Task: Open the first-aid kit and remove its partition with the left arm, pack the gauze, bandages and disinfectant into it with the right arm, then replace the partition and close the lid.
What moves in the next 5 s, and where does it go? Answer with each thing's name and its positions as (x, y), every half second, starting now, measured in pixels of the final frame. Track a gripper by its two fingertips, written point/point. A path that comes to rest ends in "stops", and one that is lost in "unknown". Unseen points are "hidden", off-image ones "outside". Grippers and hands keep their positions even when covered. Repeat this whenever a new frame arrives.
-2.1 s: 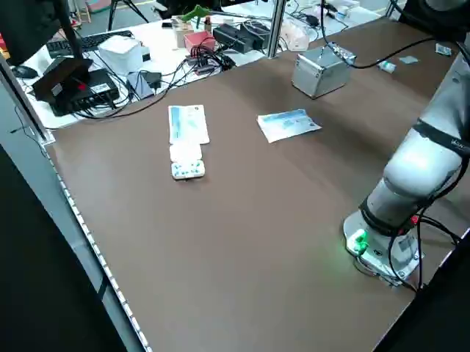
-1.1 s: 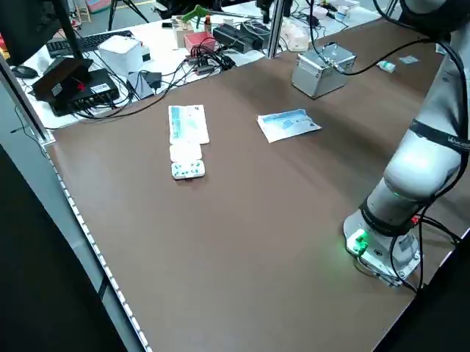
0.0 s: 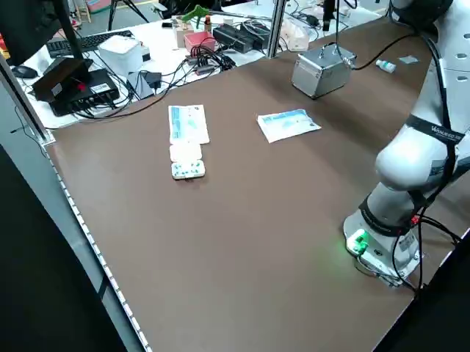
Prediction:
left gripper: (325, 31)/(330, 20) (346, 37)/(338, 27) (354, 43)/(340, 33) (345, 47)/(332, 38) (339, 49)/(327, 42) (337, 50)/(327, 43) (336, 51)/(326, 45) (335, 51)/(326, 45) stops

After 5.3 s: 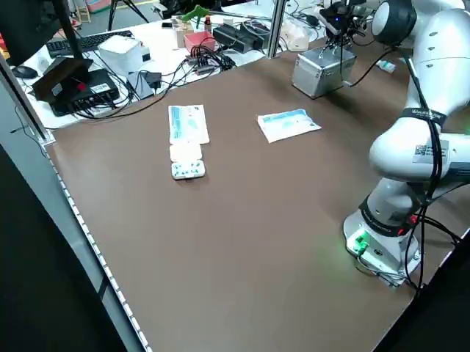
silver first-aid kit lid: (327, 59) (328, 57) (330, 55) (332, 54) (335, 54) (338, 54) (340, 54) (342, 54) stops
left gripper: (330, 50)/(328, 48) (333, 48)/(330, 45) (336, 45)/(333, 43) (340, 45)/(337, 43) (343, 45)/(341, 43) (347, 46)/(344, 44) (351, 47)/(348, 45) (355, 49)/(351, 46) (358, 54)/(351, 48) (361, 59)/(350, 49) (366, 62)/(352, 51)

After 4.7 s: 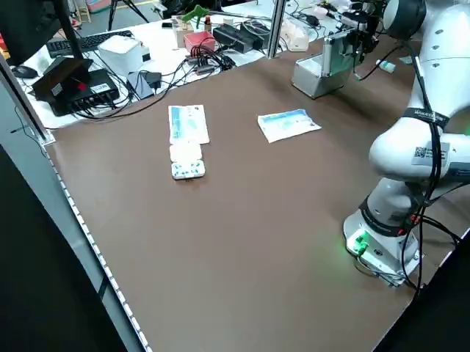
left gripper: (362, 61)/(350, 50) (369, 64)/(354, 51) (372, 62)/(357, 49) (380, 50)/(365, 40) (389, 37)/(373, 28) (382, 25)/(368, 17) (374, 26)/(359, 18) (365, 29)/(350, 22) (356, 32)/(341, 26) (348, 32)/(333, 32) (341, 34)/(326, 40)
right gripper: (331, 34)/(335, 37) (329, 38)/(333, 40) (328, 41)/(332, 43) (327, 44)/(331, 46) (327, 47)/(330, 49) (327, 46)/(330, 49) (327, 37)/(332, 41) (327, 26)/(334, 31) (327, 17)/(336, 23) outside outside

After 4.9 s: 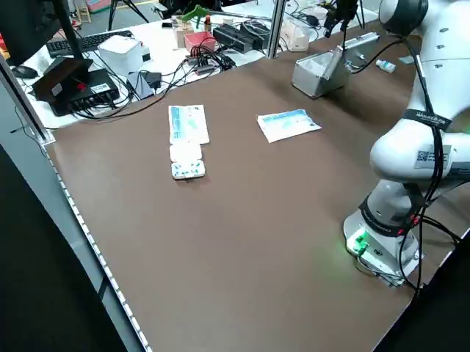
left gripper: (342, 32)/(327, 37) (338, 40)/(322, 46) (334, 49)/(318, 54) (332, 54)/(317, 60) (329, 59)/(316, 65) (327, 64)/(316, 70) (325, 68)/(318, 73) (324, 72)/(319, 75) (324, 72)/(320, 74) stops

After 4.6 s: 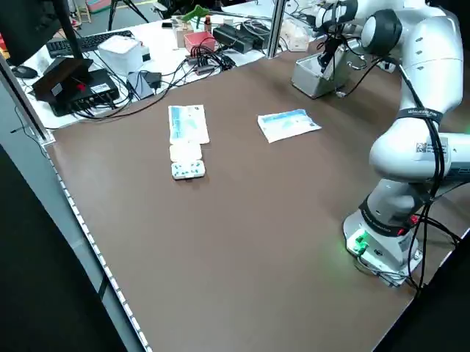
white partition tray: (323, 66) (324, 66) (324, 65) (327, 59) (330, 52) (323, 41) (316, 29) (293, 31) (259, 40) (259, 55) (258, 69)
small white and teal bottle: (386, 66) (386, 66) (386, 66) (386, 66) (386, 65) (384, 57) (381, 49) hidden hidden hidden hidden
left gripper: (324, 71)/(322, 73) (324, 70)/(322, 72) (325, 69)/(323, 70) (328, 62)/(326, 64) (331, 56)/(329, 57) (324, 44)/(322, 46) (318, 33)/(316, 34) (296, 33)/(293, 35) (264, 42)/(261, 43) (261, 57)/(259, 58) (259, 72)/(256, 73)
right gripper: (383, 68)/(391, 63) (384, 69)/(390, 63) (385, 69)/(389, 63) (386, 69)/(389, 63) (386, 69)/(389, 62) (383, 60)/(386, 54) (380, 52)/(383, 46) (368, 46)/(371, 41) (350, 43)/(353, 37) (340, 51)/(343, 46) (330, 60)/(333, 54)

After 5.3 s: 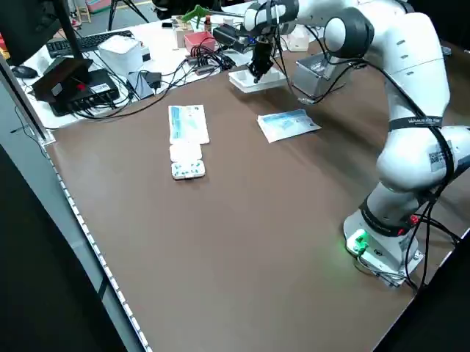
white partition tray: (258, 79) (259, 87) (259, 93) stops
left gripper: (258, 82)/(255, 83) (259, 77)/(252, 79) (261, 68)/(250, 70) (269, 31)/(250, 35) (278, 5)/(259, 10) outside outside outside outside outside outside
right gripper: (324, 65)/(327, 59) (322, 68)/(326, 62) (321, 69)/(327, 64) (324, 62)/(333, 58) (330, 50)/(343, 48) outside outside outside outside (399, 36)/(410, 33) (399, 49)/(409, 47)

